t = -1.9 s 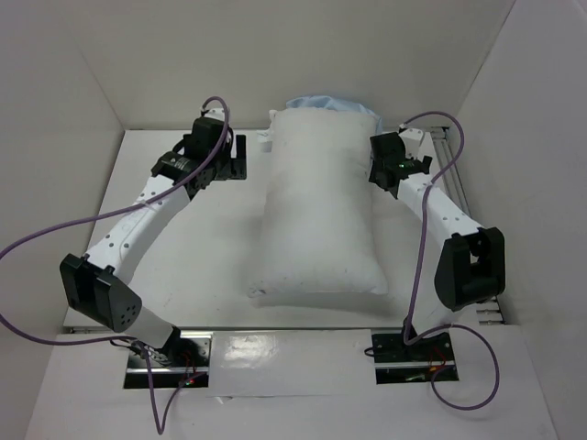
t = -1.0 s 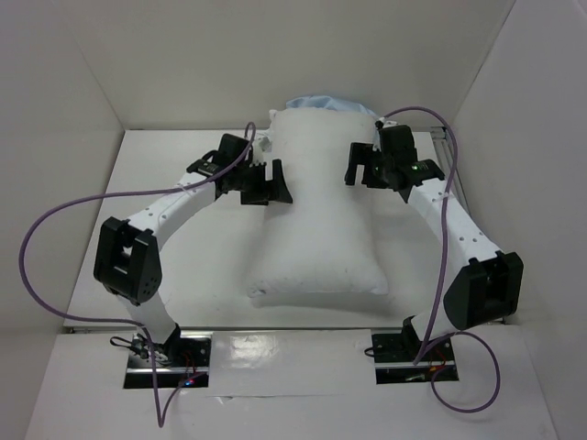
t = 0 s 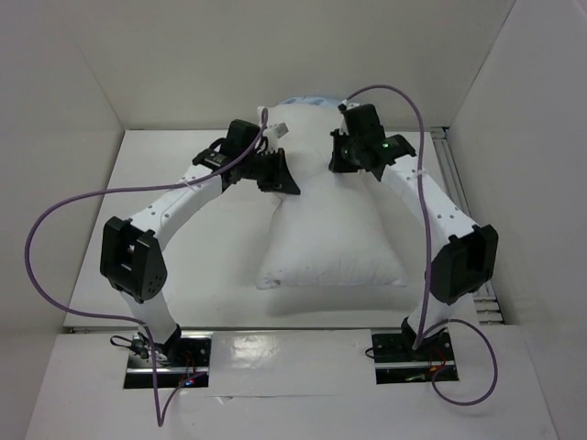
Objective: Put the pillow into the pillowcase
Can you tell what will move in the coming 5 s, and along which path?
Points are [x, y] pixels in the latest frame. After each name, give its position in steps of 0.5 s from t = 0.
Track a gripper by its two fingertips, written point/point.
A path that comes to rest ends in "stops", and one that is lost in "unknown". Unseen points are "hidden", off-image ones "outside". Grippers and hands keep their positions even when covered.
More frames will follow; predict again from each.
white pillow: [327, 198] [378, 184] [385, 226] [385, 227] [385, 227] [400, 210] [405, 205] [405, 205] [417, 207] [429, 209] [436, 209]
light blue pillowcase: [321, 151] [321, 151] [321, 151] [321, 151] [321, 151] [320, 155] [292, 163] [272, 163] [262, 164] [253, 164] [245, 165]
robot's left gripper: [299, 192]/[299, 192] [345, 185]/[345, 185] [330, 220]/[351, 227] [264, 166]/[288, 165] [277, 197]/[296, 191] [283, 196]/[283, 196] [257, 156]/[257, 156] [221, 142]/[221, 142] [219, 134]/[219, 134] [216, 129]/[216, 129] [215, 127]/[215, 127]
robot's right gripper: [332, 166]/[332, 166] [387, 152]/[387, 152] [380, 190]/[411, 191] [362, 184]/[397, 185] [377, 225]/[377, 225] [406, 196]/[413, 198] [347, 195]/[377, 199] [349, 233]/[349, 233] [345, 227]/[351, 228] [366, 248]/[374, 250] [284, 199]/[314, 199]

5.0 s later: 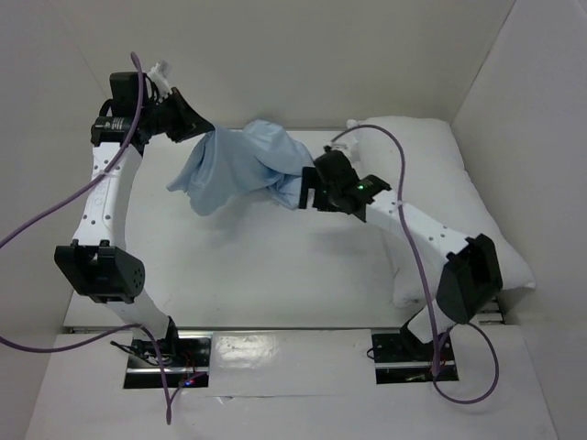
light blue pillowcase: [245, 165] [249, 179] [262, 173] [280, 198] [287, 210] [284, 209] [284, 206] [281, 198] [277, 187] [281, 172] [254, 182]
robot's left gripper: [213, 127]/[213, 127] [235, 145]/[235, 145] [225, 142]/[225, 142] [245, 190]/[262, 183] [280, 255]/[302, 257] [310, 270]/[331, 280] [287, 253]/[287, 253] [249, 206]/[249, 206] [241, 170]/[241, 170] [211, 135]/[211, 135] [143, 110]/[143, 110]
robot's right gripper: [301, 202]/[331, 205] [213, 194]/[238, 186] [264, 169]/[264, 169] [337, 191]/[359, 192] [343, 210]/[372, 212] [362, 208]/[392, 214] [358, 209]/[387, 215] [334, 238]/[362, 237] [341, 209]/[341, 209] [351, 145]/[351, 145] [409, 84]/[409, 84]

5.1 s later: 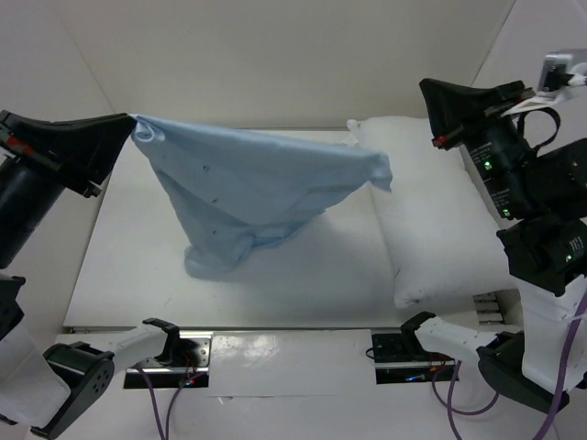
light blue pillowcase: [249, 183] [208, 238] [214, 236] [214, 235] [214, 228] [238, 201] [286, 157] [266, 199] [262, 215] [262, 218] [249, 208]
robot's left gripper: [135, 110]/[135, 110] [203, 105]/[203, 105] [201, 109]/[201, 109] [195, 108]/[195, 108] [185, 110]/[185, 110] [173, 95]/[173, 95] [113, 72]/[113, 72] [149, 84]/[149, 84] [154, 152]/[175, 138] [199, 253]/[220, 239] [218, 253]/[218, 253]
robot's right gripper: [421, 76]/[421, 76] [292, 126]/[309, 121] [229, 221]/[253, 204] [200, 260]/[225, 239] [237, 223]/[237, 223] [317, 125]/[317, 125] [414, 75]/[414, 75] [279, 77]/[279, 77] [279, 144]/[303, 140] [303, 188]/[331, 184] [332, 253]/[334, 253]

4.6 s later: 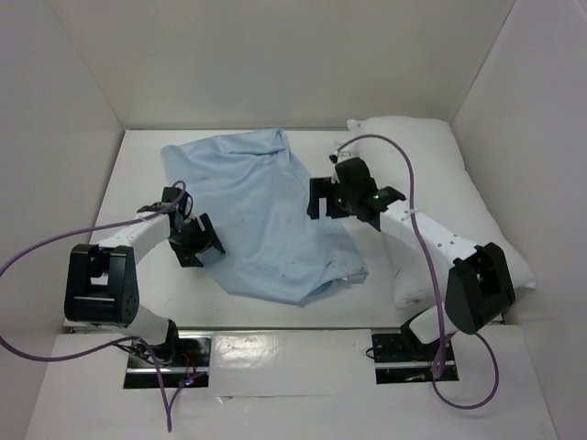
light blue pillowcase: [262, 218] [244, 204] [228, 193] [224, 195] [219, 196] [216, 197] [218, 197] [220, 198] [222, 199] [226, 205] [231, 208]
robot's left gripper: [202, 264]/[223, 250] [215, 243]/[215, 243] [180, 170]/[180, 170] [203, 197]/[216, 194] [221, 255]/[247, 258] [224, 239]/[238, 241] [232, 214]/[232, 214] [233, 187]/[233, 187] [214, 157]/[214, 157] [213, 191]/[213, 191] [244, 248]/[272, 256]
robot's right gripper: [309, 211]/[337, 209] [334, 250]/[334, 250] [312, 184]/[312, 184] [297, 181]/[321, 180] [300, 216]/[325, 215] [298, 224]/[322, 225] [285, 232]/[309, 232] [275, 231]/[296, 237] [283, 222]/[283, 222] [310, 249]/[324, 250] [311, 229]/[336, 232]

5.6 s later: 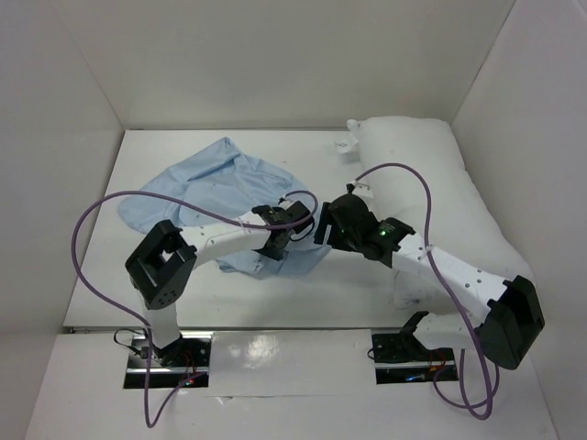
white pillow: [436, 209] [436, 209] [436, 209] [436, 209] [436, 209] [436, 209] [436, 209] [436, 209] [433, 215] [414, 223] [403, 227]
light blue pillowcase: [229, 208] [229, 210] [223, 198] [226, 197] [242, 215] [244, 215] [244, 215] [240, 215] [227, 210] [204, 205] [193, 201]
robot's left gripper: [261, 250]/[268, 253] [258, 185]/[258, 185] [242, 163]/[242, 163] [207, 136]/[207, 136] [265, 182]/[265, 182] [270, 184]/[270, 184] [270, 173]/[270, 173] [261, 175]/[261, 175] [257, 204]/[257, 204] [206, 187]/[206, 187] [225, 158]/[225, 158]
robot's right gripper: [316, 235]/[343, 240] [299, 259]/[327, 263] [292, 245]/[292, 245] [296, 174]/[296, 174] [325, 219]/[347, 225] [321, 200]/[347, 203] [354, 155]/[382, 161] [357, 148]/[386, 151] [376, 166]/[376, 166] [347, 194]/[347, 194] [307, 188]/[339, 189]

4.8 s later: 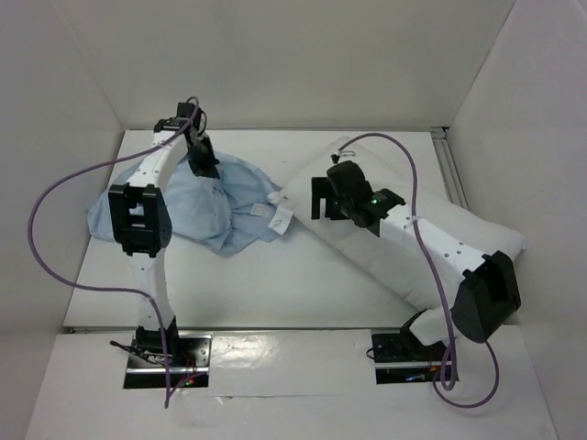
white pillow: [402, 226] [405, 229] [399, 227] [377, 239] [359, 250] [345, 235] [338, 226] [339, 219] [349, 216] [349, 210] [347, 211]
light blue pillowcase: [191, 203] [195, 198] [196, 197] [196, 197] [196, 197] [190, 195] [185, 193] [186, 191] [189, 188] [190, 185] [191, 191]
robot's left gripper: [217, 177]/[217, 177] [229, 154]/[229, 154] [231, 155]/[231, 155] [235, 156]/[235, 156] [237, 158]/[237, 158] [232, 165]/[232, 165] [229, 185]/[229, 185] [228, 182]/[228, 182] [223, 191]/[223, 191] [236, 190]/[236, 190] [254, 176]/[254, 176]
robot's right gripper: [315, 208]/[343, 208] [306, 181]/[330, 186] [328, 174]/[328, 174] [302, 213]/[302, 213] [276, 230]/[276, 230] [264, 199]/[264, 199] [267, 184]/[267, 184] [260, 186]/[260, 186] [275, 182]/[275, 182] [276, 172]/[276, 172] [267, 189]/[267, 189]

